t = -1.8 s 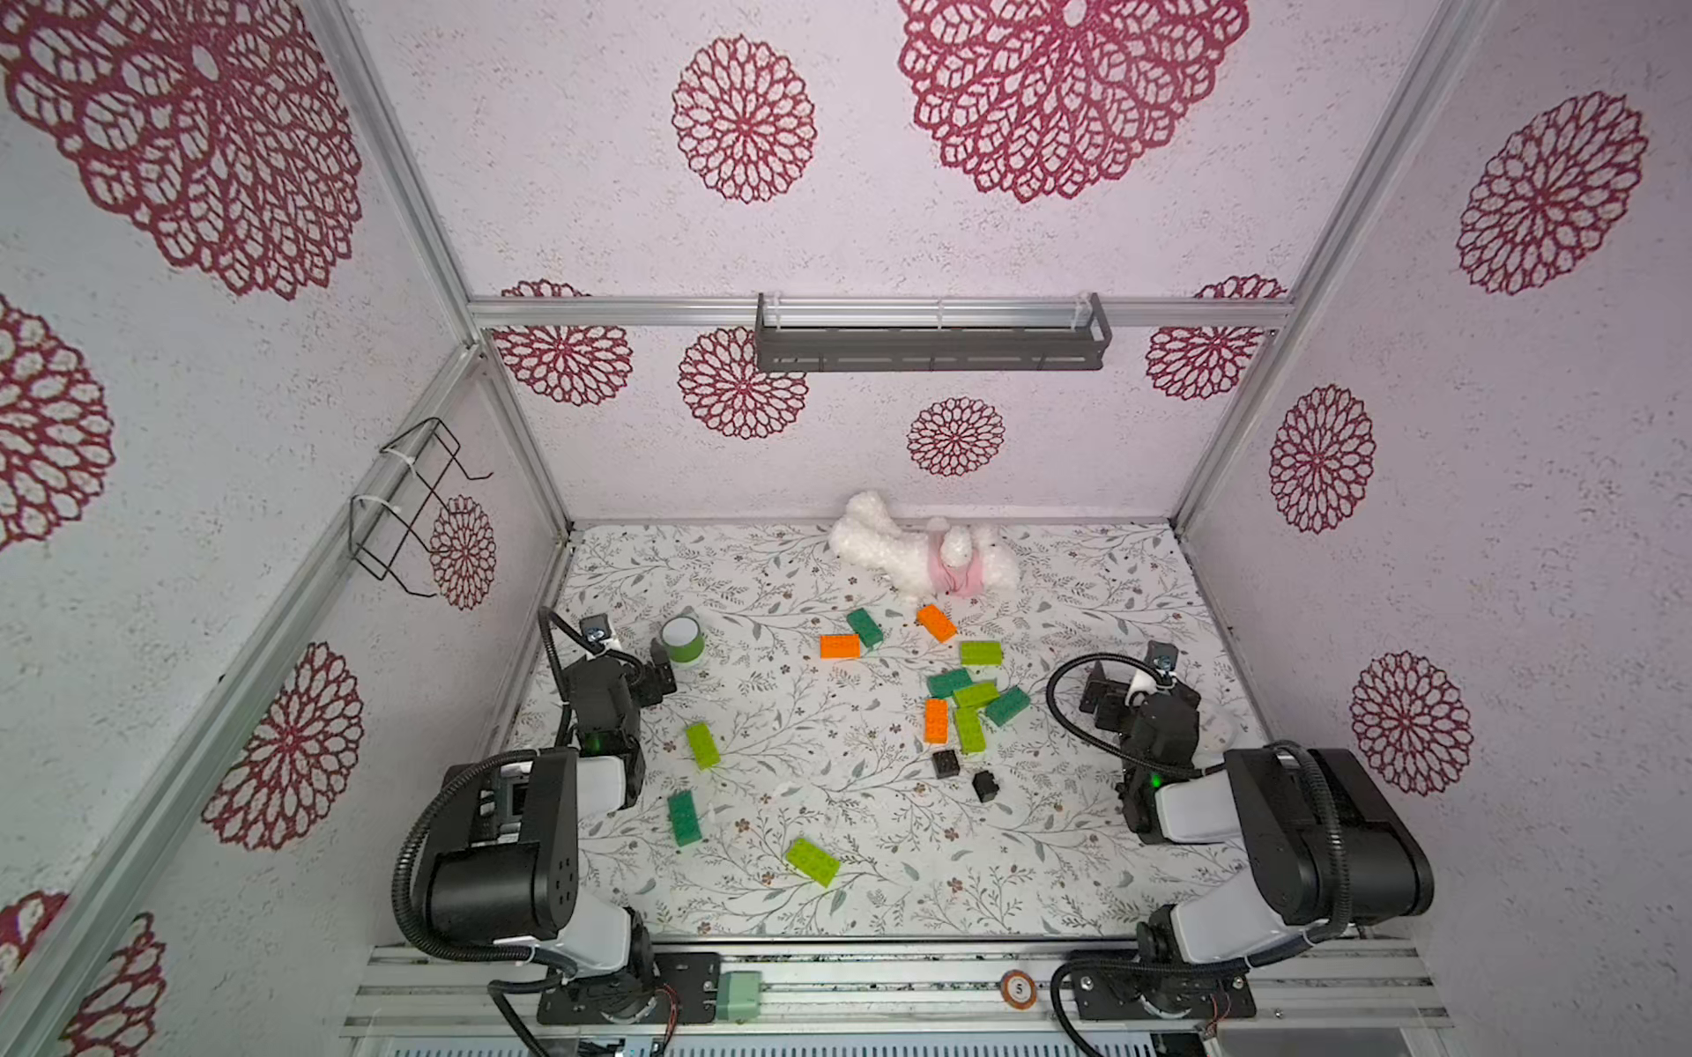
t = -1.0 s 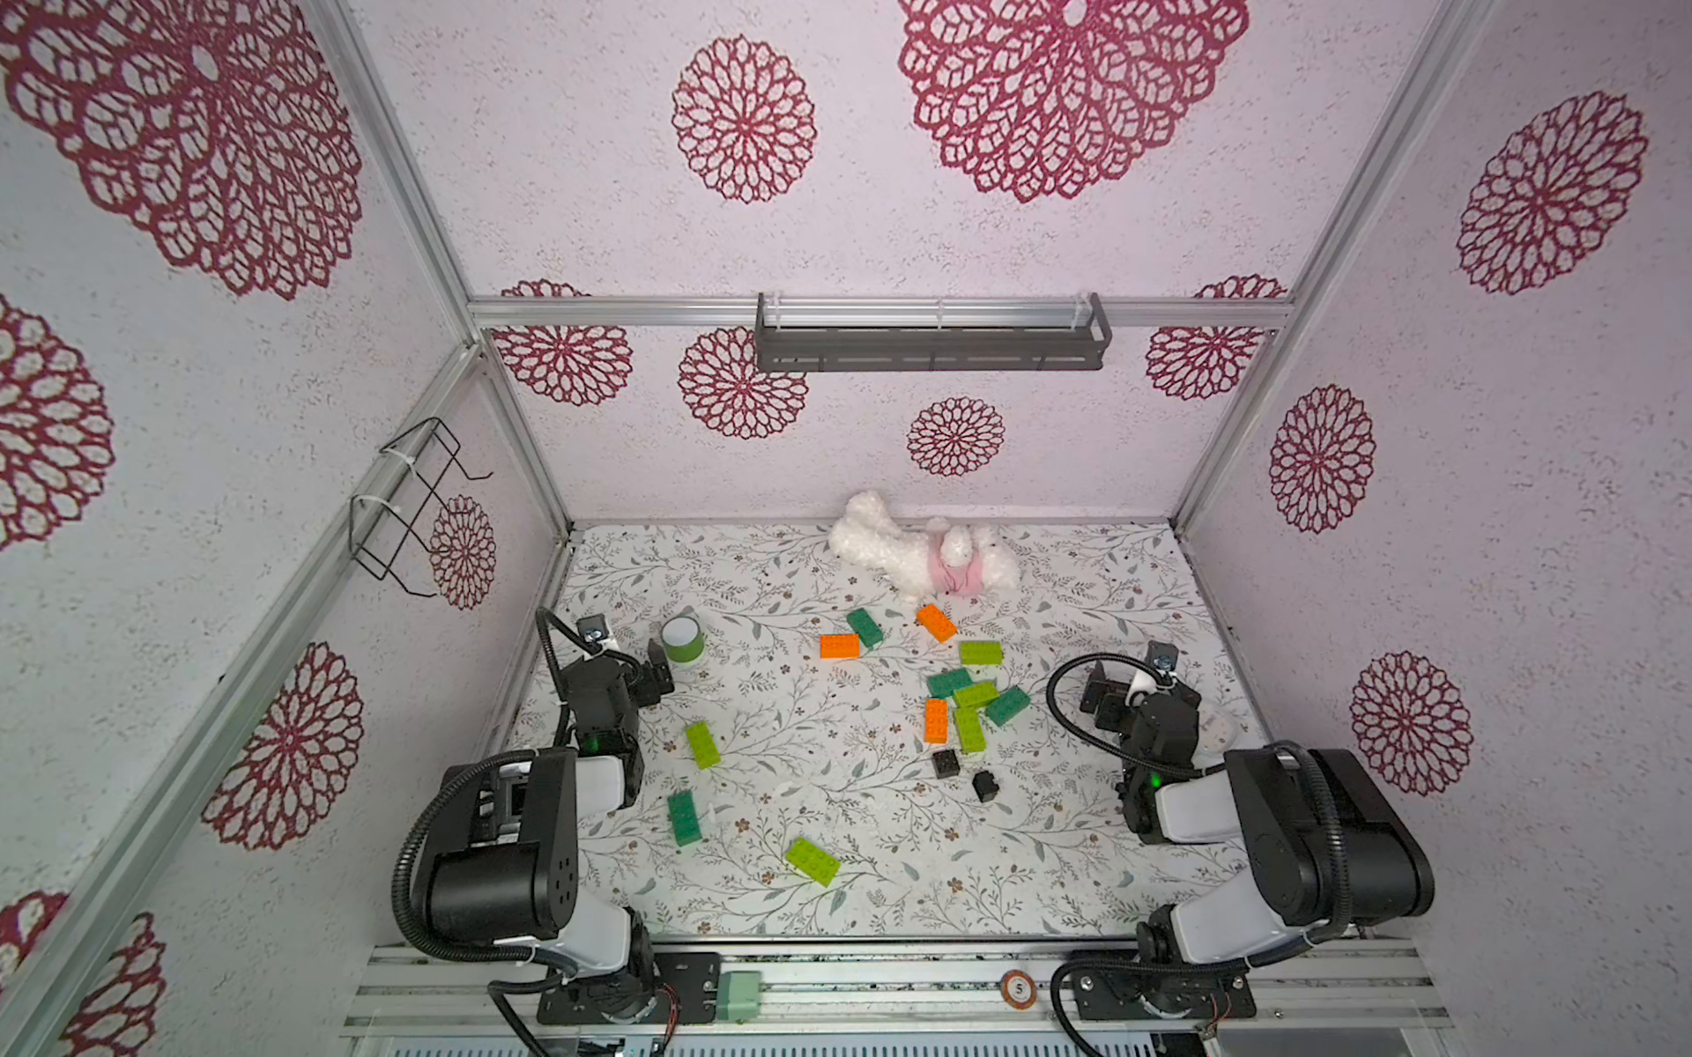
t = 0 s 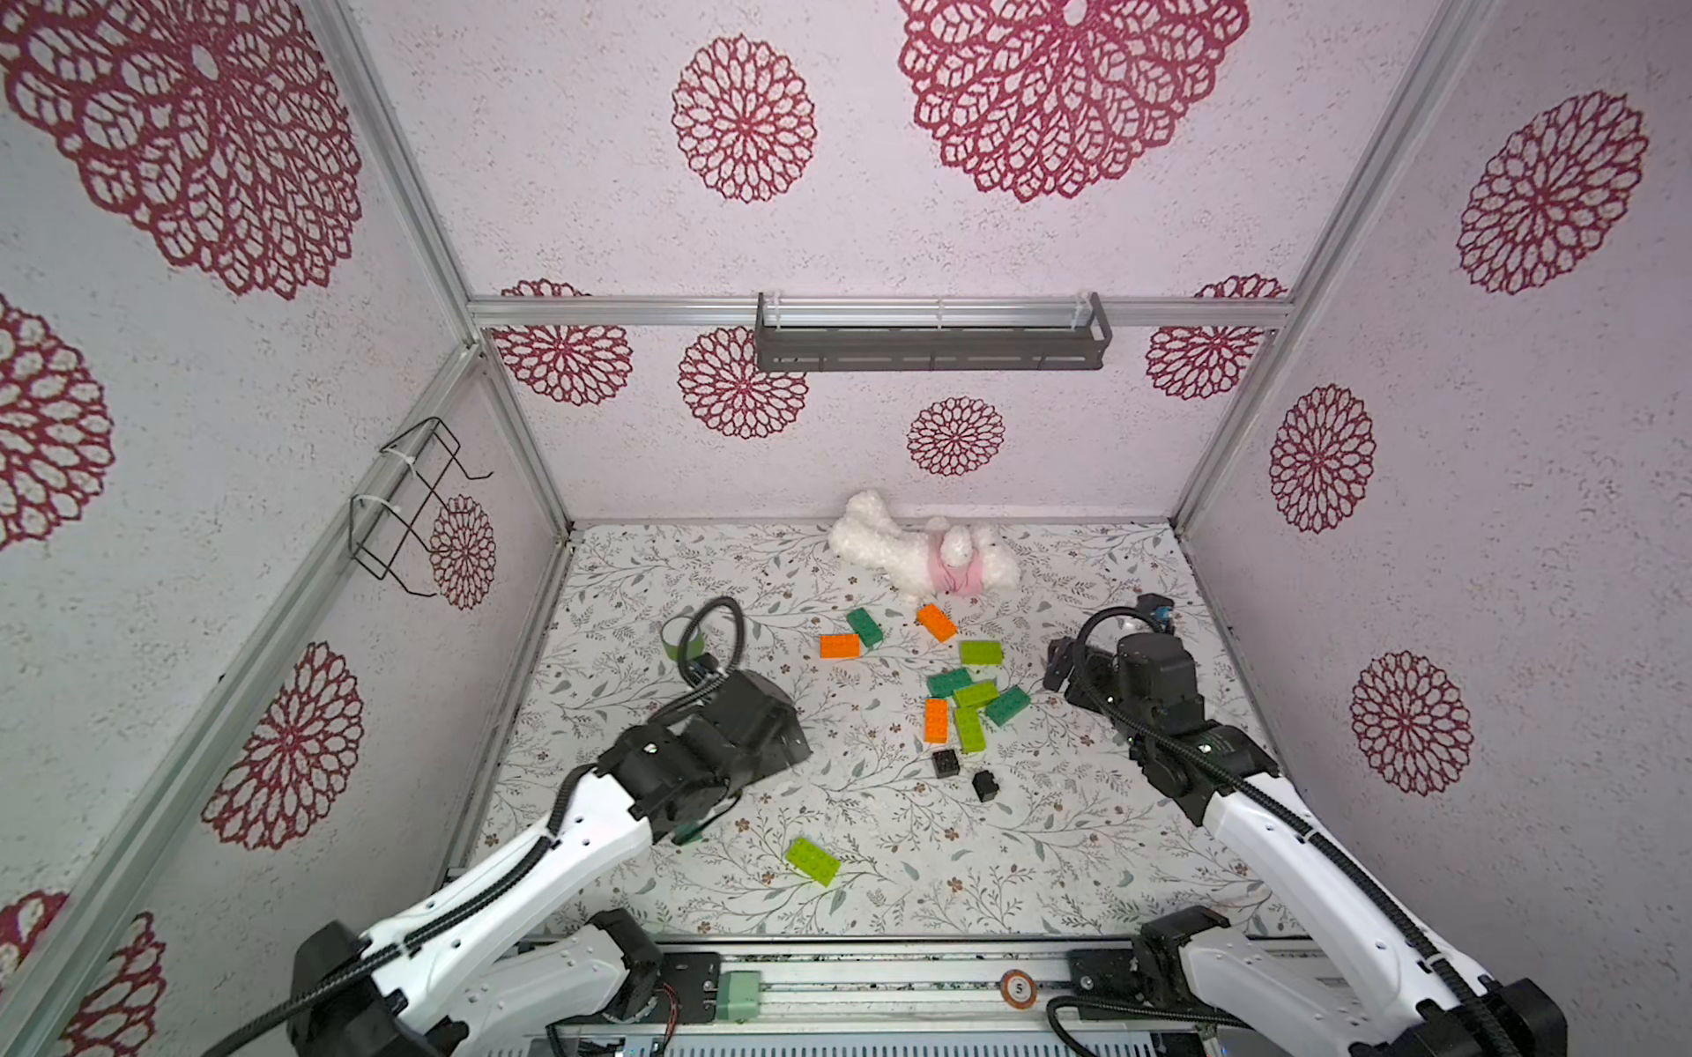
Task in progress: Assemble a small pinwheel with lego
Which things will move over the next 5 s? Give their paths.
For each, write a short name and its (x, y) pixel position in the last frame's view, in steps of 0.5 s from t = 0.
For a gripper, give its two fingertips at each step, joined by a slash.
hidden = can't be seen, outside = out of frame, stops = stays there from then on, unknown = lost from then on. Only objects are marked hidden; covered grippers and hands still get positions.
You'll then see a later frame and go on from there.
lime green lego brick: (812, 859) (814, 861) (819, 858) (833, 845) (836, 814) (830, 798) stops
lime green lego brick: hidden (701, 745) (701, 745) (701, 745) (701, 745) hidden (701, 745) (701, 745) (702, 744) (741, 739) (803, 732)
robot's left gripper: (725, 761)/(794, 729) (782, 860)/(844, 824) (797, 873)/(843, 839) (822, 837)/(842, 826) (820, 804)/(841, 798) (813, 789)/(853, 785) (684, 748)/(745, 707) (665, 755)/(715, 724) (684, 743)/(713, 726) (690, 737)/(712, 725) (816, 696)/(840, 695)
robot's right gripper: (1055, 644)/(1119, 666) (996, 683)/(1057, 688) (992, 684)/(1052, 688) (996, 680)/(1056, 684) (1003, 675)/(1063, 680) (996, 692)/(1056, 696) (945, 715)/(998, 708) (886, 770)/(939, 757) (866, 765)/(916, 749) (883, 758)/(934, 742) (941, 703)/(993, 700)

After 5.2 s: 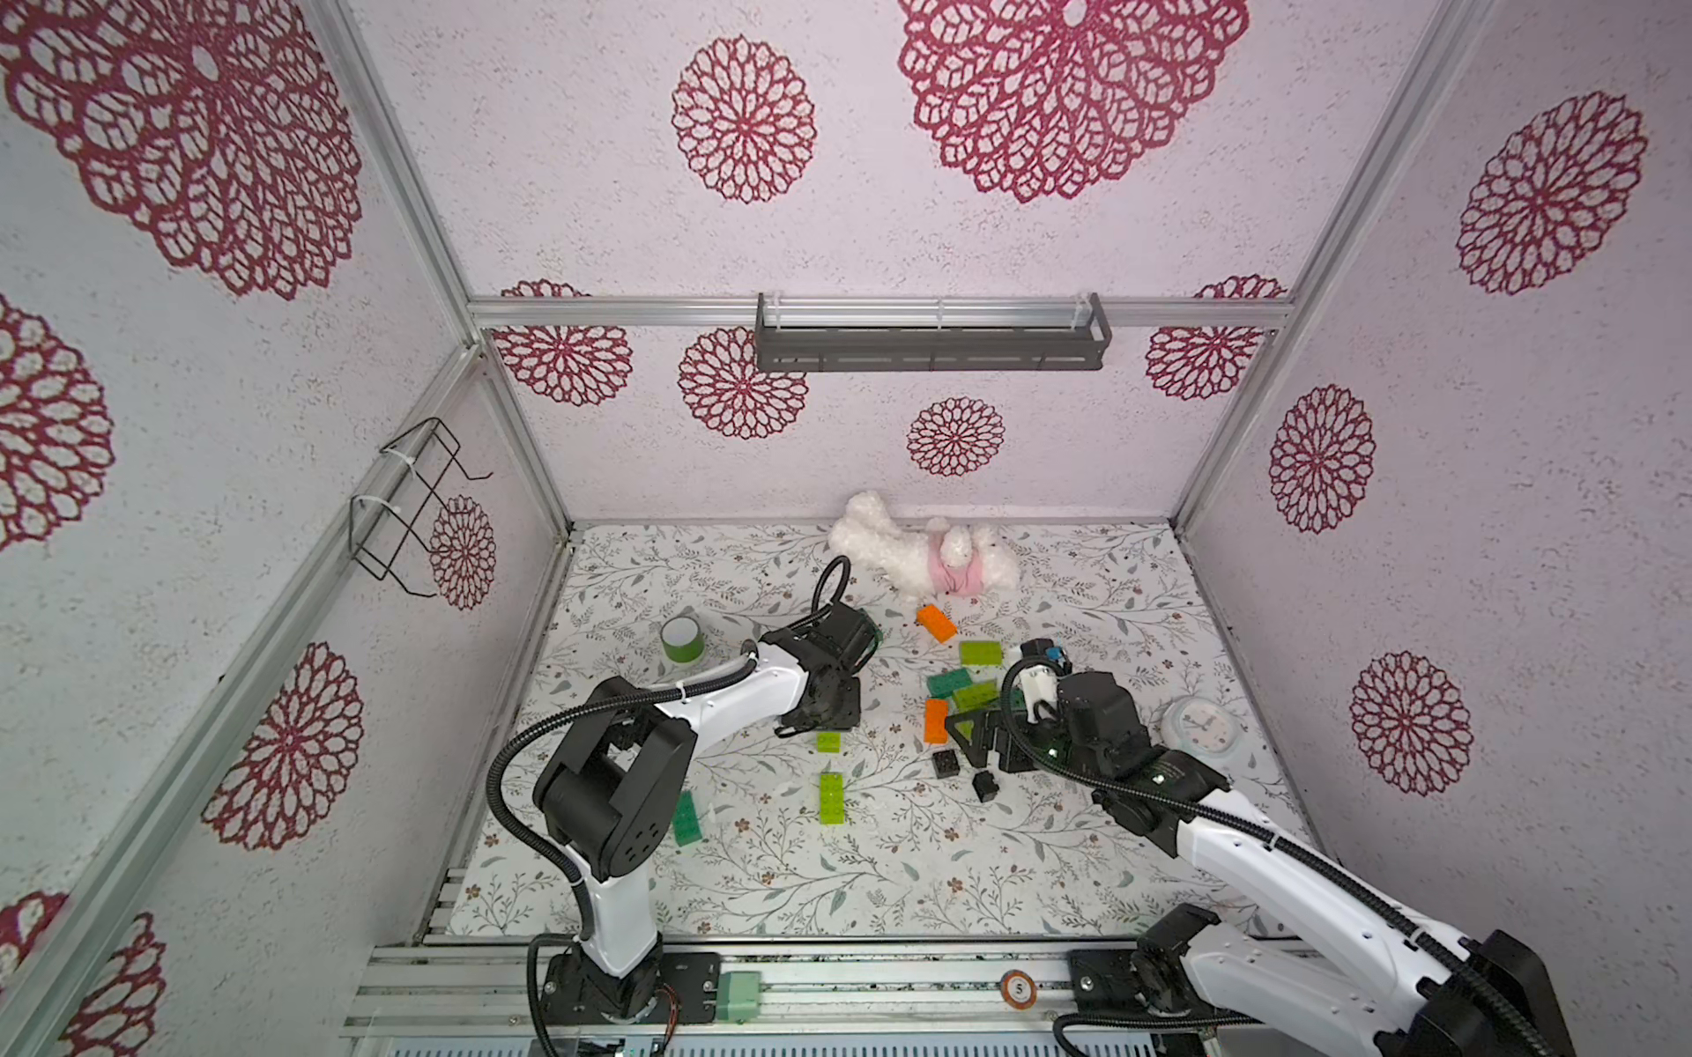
robot's left gripper: (819, 718)/(843, 718) (826, 732)/(849, 733) (822, 740)/(845, 740) (819, 742)/(845, 741) (815, 748)/(844, 746) (803, 740)/(863, 736) (774, 646)/(841, 633) (748, 645)/(808, 626) (747, 657)/(807, 645) stops
robot's right gripper: (947, 722)/(997, 719) (953, 739)/(1003, 737) (953, 744)/(1003, 742) (954, 748)/(1004, 746) (954, 748)/(1004, 747) (958, 745)/(1009, 745) (997, 708)/(1054, 730) (1007, 697)/(1043, 717) (1000, 686)/(1035, 706) (1004, 686)/(1037, 705) (1016, 701)/(1037, 712)

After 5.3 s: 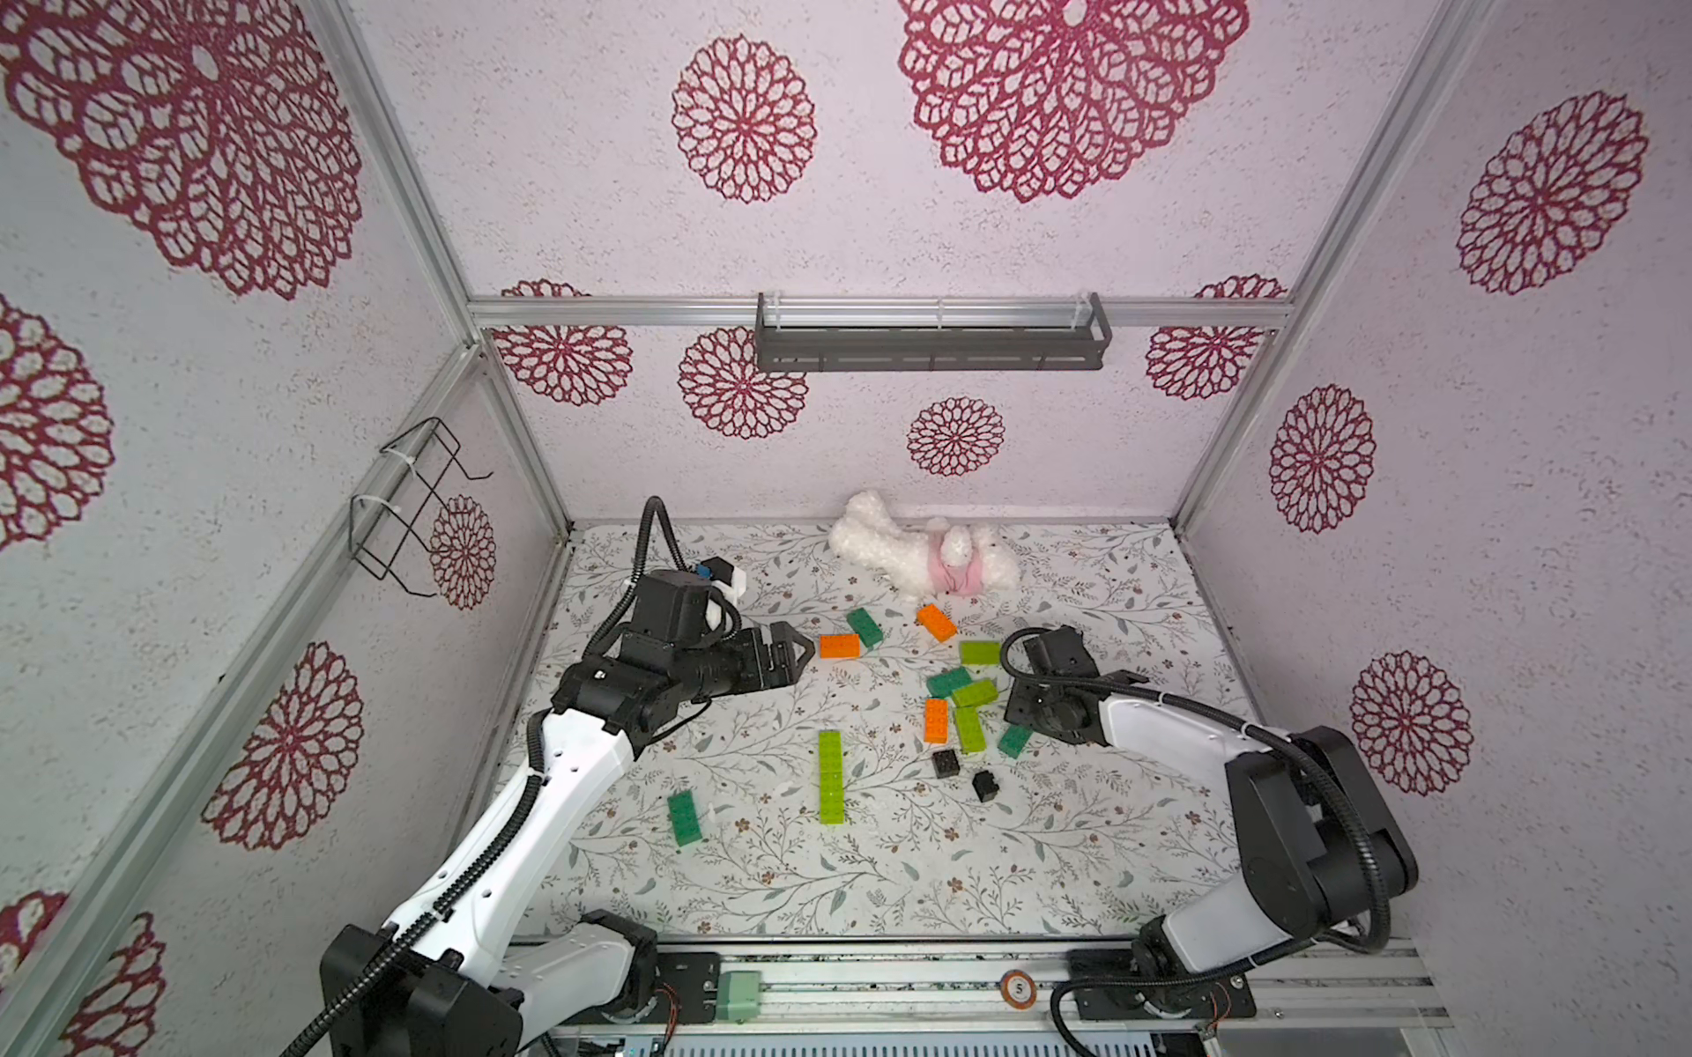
robot's left gripper: (754, 661)/(813, 650) (758, 662)/(817, 652) (769, 666)/(827, 659) (770, 666)/(828, 659) (769, 665)/(827, 659) (752, 672)/(814, 670) (685, 742)/(740, 708) (678, 724)/(732, 694) stops
robot's right gripper: (1014, 702)/(1048, 714) (1015, 714)/(1049, 734) (1004, 728)/(1031, 744) (1005, 728)/(1029, 741) (1012, 727)/(1030, 735) (997, 696)/(1017, 700) (886, 737)/(906, 737) (831, 765)/(850, 763) stops

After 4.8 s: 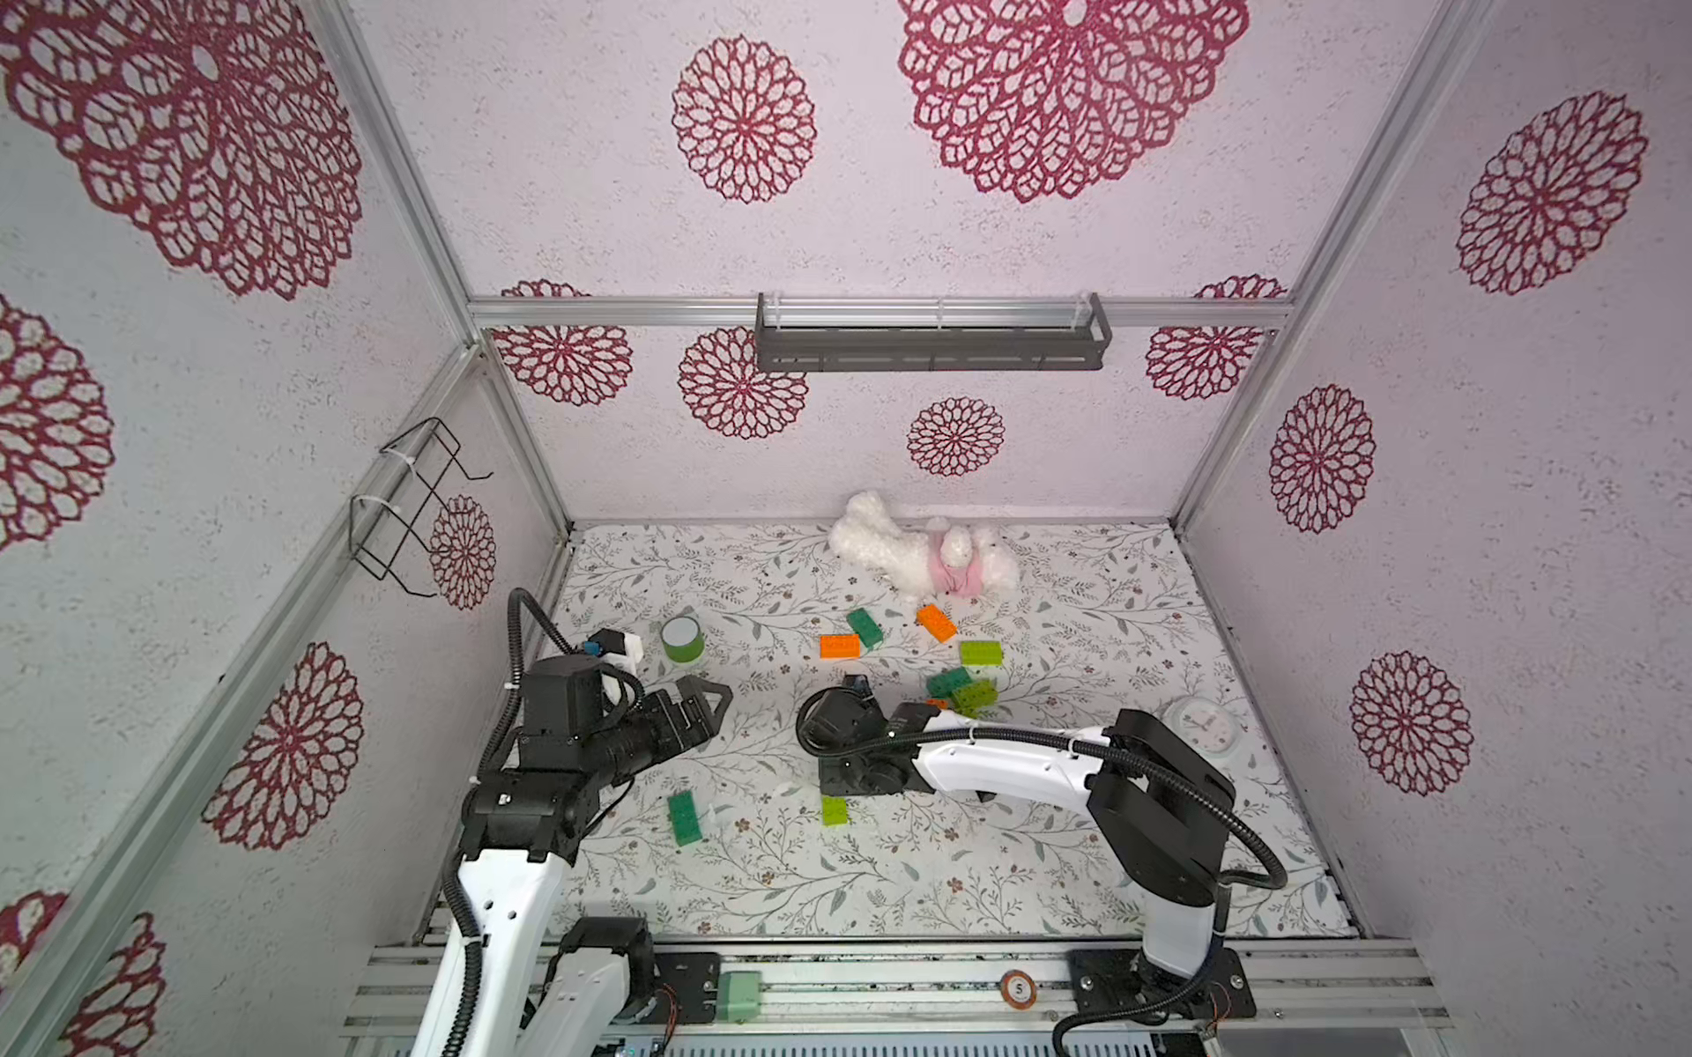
lime green lego brick: (833, 798) (833, 798) (833, 798) (834, 797) (835, 796) (836, 795) (859, 786) (884, 778) stops
robot's left gripper: (676, 721)/(731, 693) (676, 722)/(730, 695) (675, 722)/(729, 695) (674, 722)/(728, 694) (670, 721)/(725, 694) (670, 721)/(725, 694) (668, 721)/(723, 693) (654, 731)/(714, 697) (641, 742)/(702, 704) (678, 726)/(742, 700) (798, 648)/(856, 654)
robot's right gripper: (830, 771)/(850, 770) (830, 772)/(850, 772) (829, 773)/(849, 772) (831, 773)/(851, 771) (831, 768)/(851, 765) (834, 771)/(854, 767) (843, 758)/(862, 755) (882, 751)/(901, 747) (880, 762)/(916, 752) (903, 721)/(959, 714) (935, 694)/(993, 697)

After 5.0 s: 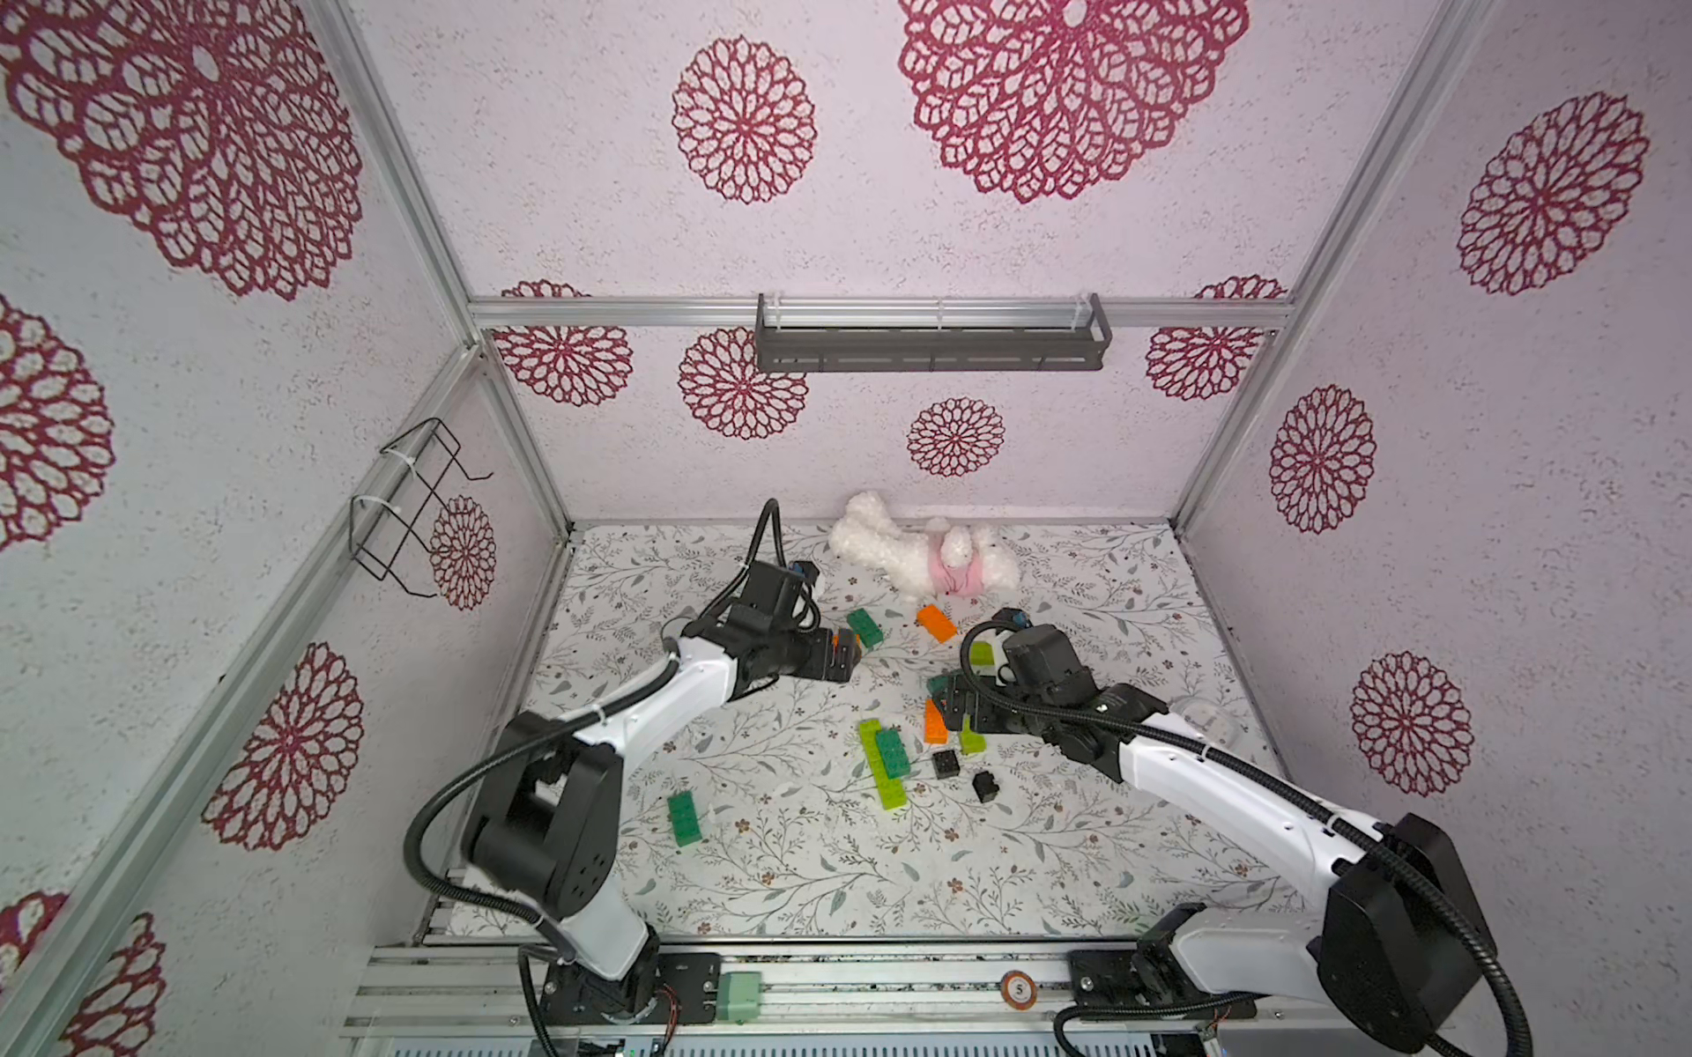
orange lego brick: (838, 645) (838, 645) (838, 647) hidden hidden hidden (849, 656) (849, 671) (851, 732) (859, 759) (867, 769)
robot's left gripper: (798, 648)/(856, 654) (824, 628)/(872, 634) (830, 642)/(875, 650) (826, 656)/(863, 667) (829, 656)/(857, 665) (833, 659)/(860, 669) (833, 661)/(855, 669) (837, 684)/(855, 692) (832, 745)/(850, 758) (830, 778)/(849, 791) (844, 784)/(863, 798)
robot's right gripper: (935, 694)/(993, 697) (941, 706)/(994, 708) (946, 716)/(999, 719) (941, 724)/(993, 726) (938, 728)/(989, 730) (937, 729)/(989, 731) (937, 730)/(989, 733) (934, 733)/(987, 735) (921, 732)/(968, 730) (918, 735)/(933, 735) (899, 734)/(912, 734)

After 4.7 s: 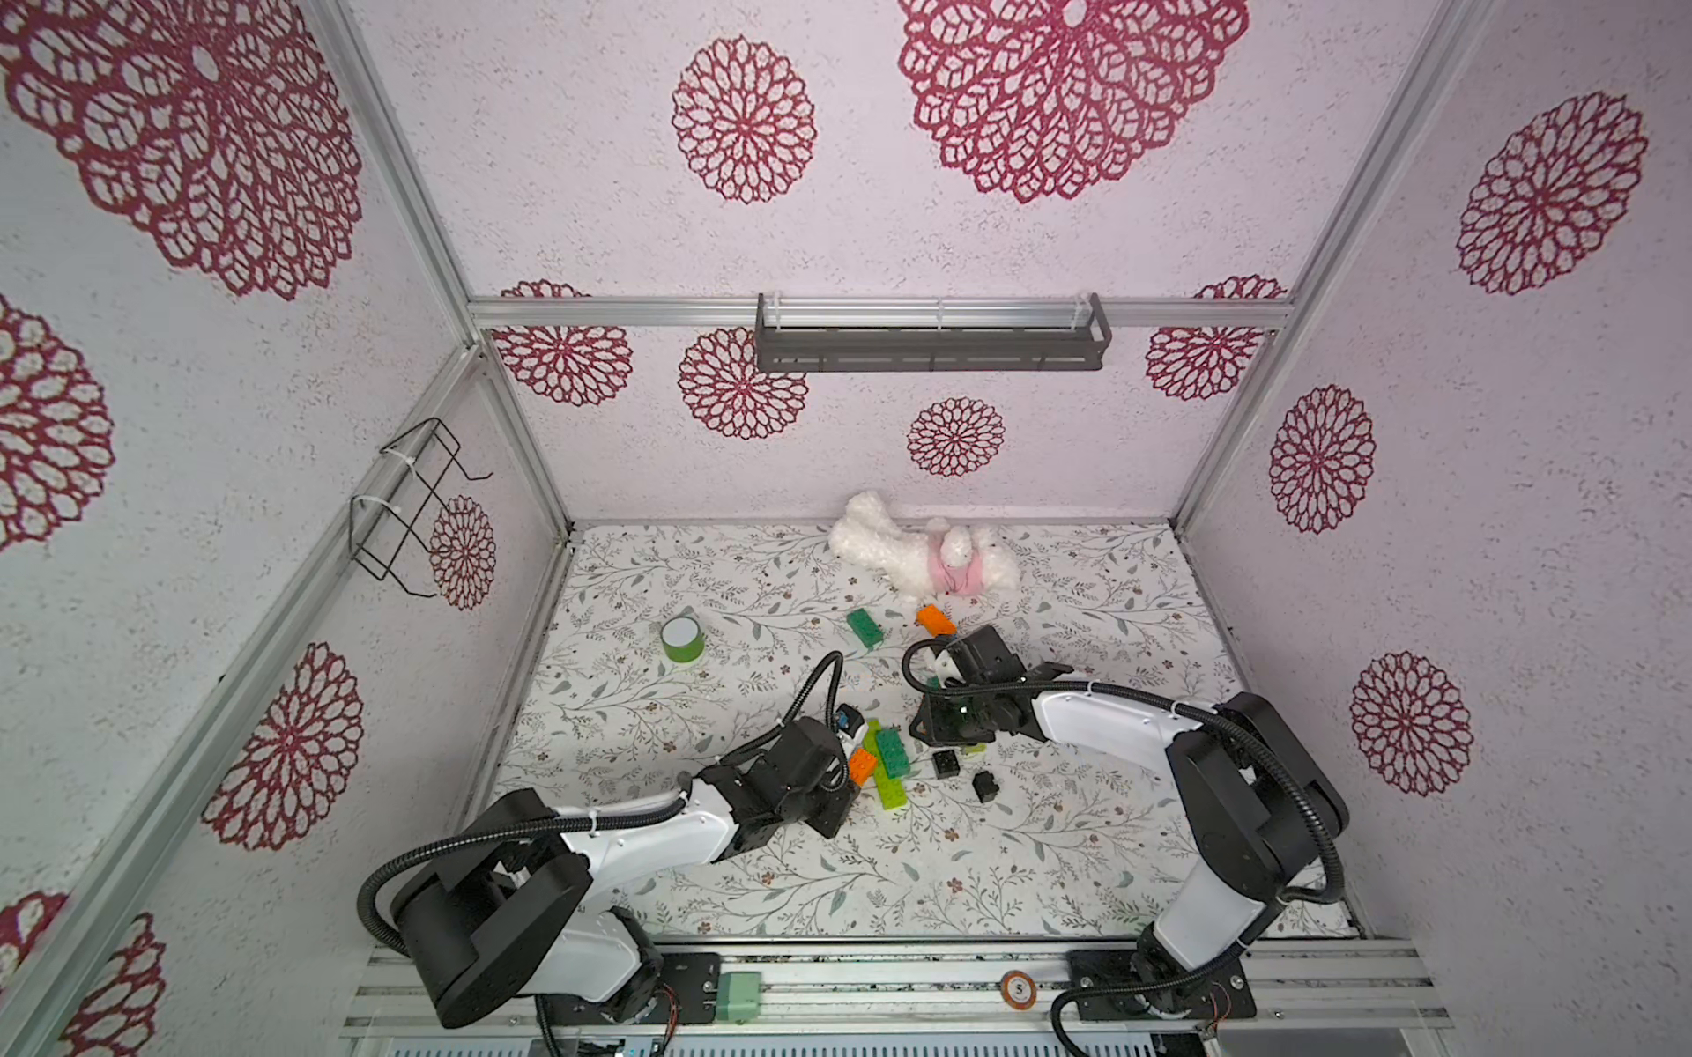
robot's right gripper: (910, 729)/(924, 729) (897, 734)/(910, 734) (899, 723)/(913, 723) (897, 729)/(912, 728) (891, 740)/(918, 735) (883, 745)/(909, 740) (885, 753)/(912, 748) stops

